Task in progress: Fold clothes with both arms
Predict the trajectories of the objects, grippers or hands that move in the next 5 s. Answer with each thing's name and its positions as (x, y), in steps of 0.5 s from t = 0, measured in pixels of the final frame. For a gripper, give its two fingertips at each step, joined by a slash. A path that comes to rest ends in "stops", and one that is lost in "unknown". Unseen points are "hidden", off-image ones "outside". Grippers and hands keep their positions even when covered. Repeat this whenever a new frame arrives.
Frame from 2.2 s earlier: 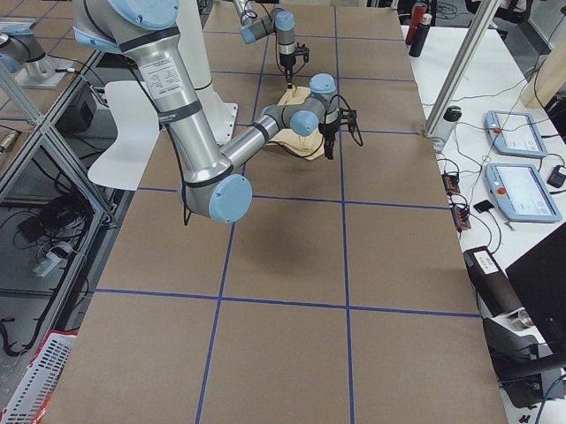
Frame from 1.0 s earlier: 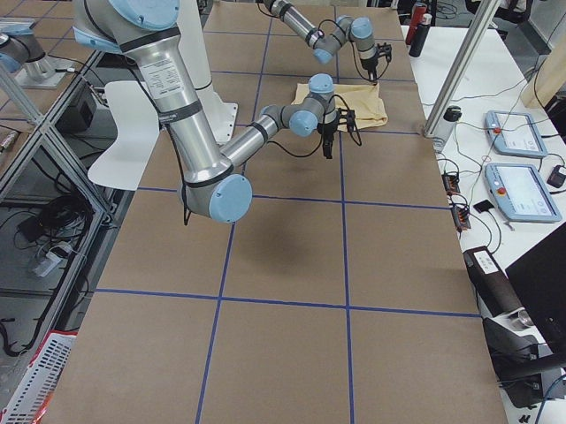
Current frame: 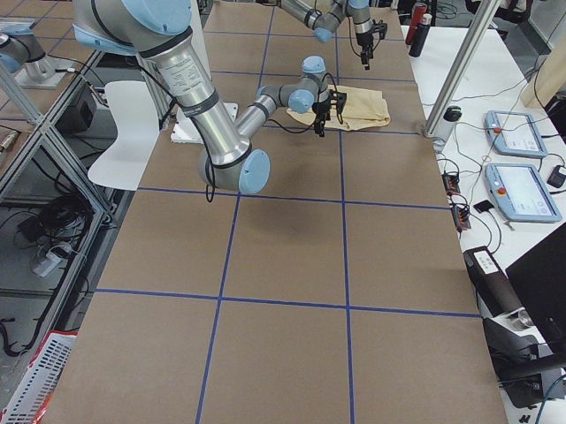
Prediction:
pale yellow shirt: (343, 108) (343, 108) (343, 108) (338, 111) (334, 115) (329, 118) (323, 123) (318, 126) stops
robot's right gripper: (328, 122)/(322, 137) (319, 114)/(312, 127) (315, 118)/(311, 125) (313, 122)/(311, 125) (310, 126)/(310, 126) (299, 135)/(299, 135) (289, 145)/(289, 145) (288, 139)/(285, 147) (296, 120)/(291, 133) (299, 121)/(297, 127) (298, 126)/(298, 126)

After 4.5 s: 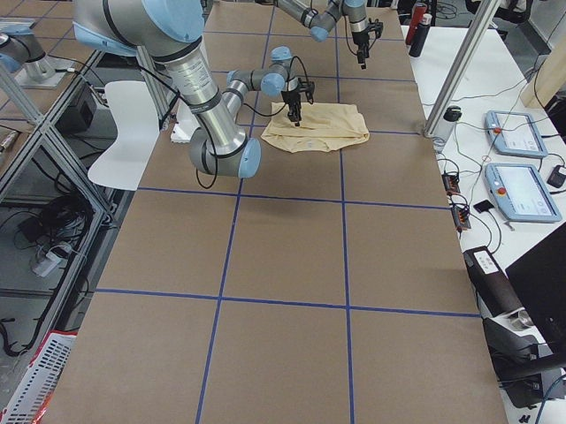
robot's left gripper: (367, 59)/(363, 69) (367, 59)/(363, 69) (366, 59)/(363, 69) (365, 58)/(362, 69) (364, 58)/(361, 68) (336, 68)/(333, 75) (297, 90)/(297, 96) (279, 100)/(280, 106) (275, 105)/(276, 110) stops
robot's right gripper: (299, 121)/(297, 127) (298, 126)/(298, 126) (299, 138)/(299, 138) (297, 150)/(297, 151) (299, 140)/(299, 148) (300, 126)/(299, 140) stops

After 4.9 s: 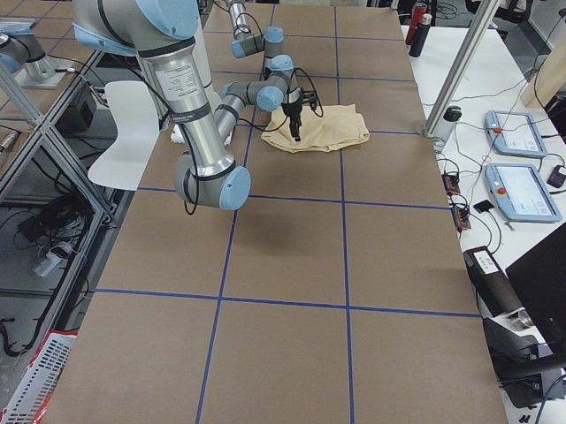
pale yellow shirt: (317, 128) (317, 128) (317, 128) (317, 128) (317, 128) (317, 128) (317, 128) (317, 128) (315, 127) (308, 125) (289, 124)
robot's left gripper: (273, 107)/(274, 111) (272, 108)/(273, 111) (273, 109)/(273, 110) (274, 106)/(274, 106) (273, 105)/(273, 105) (273, 105)/(273, 105) (273, 105)/(273, 105) (273, 105)/(273, 105) (272, 104)/(272, 104) (269, 98)/(269, 98) (252, 83)/(252, 83)
robot's right gripper: (299, 127)/(298, 141) (299, 127)/(298, 141) (299, 128)/(298, 142) (295, 130)/(292, 144) (293, 134)/(289, 147) (292, 139)/(288, 151) (292, 143)/(291, 147) (291, 145)/(291, 145) (289, 141)/(289, 141) (280, 137)/(280, 137) (260, 128)/(260, 128)

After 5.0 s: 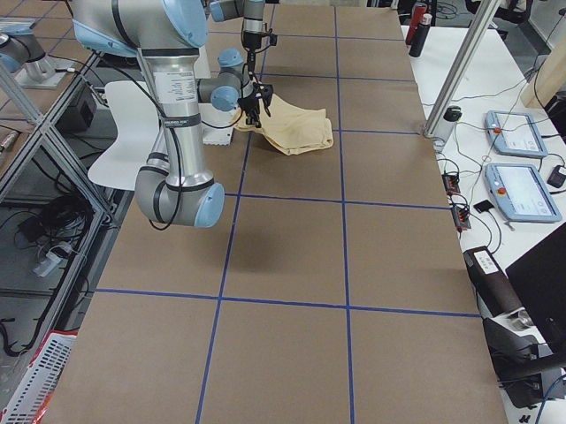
pale yellow shirt: (287, 124) (292, 125) (296, 127) (300, 128) (306, 129) stops
robot's left gripper: (251, 82)/(251, 82) (259, 89)/(259, 89) (282, 87)/(282, 87) (302, 90)/(303, 90) (318, 92)/(318, 92) (329, 100)/(329, 100) (329, 86)/(329, 93) (329, 81)/(328, 90) stops
robot's right gripper: (259, 128)/(259, 128) (267, 129)/(267, 129) (285, 130)/(285, 130) (299, 130)/(299, 130) (313, 136)/(313, 136) (326, 141)/(325, 145) (329, 124)/(326, 138) (319, 125)/(315, 138) (314, 130)/(311, 139) (321, 137)/(321, 137) (332, 141)/(332, 143)

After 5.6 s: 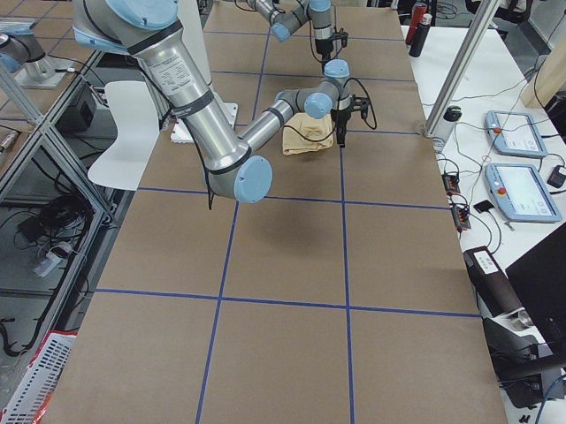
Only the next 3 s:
robot's left gripper: (329, 73)/(327, 82) (332, 41)/(326, 52) (338, 8)/(330, 20) outside outside stops
robot's right gripper: (343, 134)/(342, 147) (339, 145)/(342, 162) (322, 195)/(330, 216) (284, 252)/(290, 279) (270, 265)/(271, 295) (277, 260)/(279, 290) (277, 258)/(280, 287)

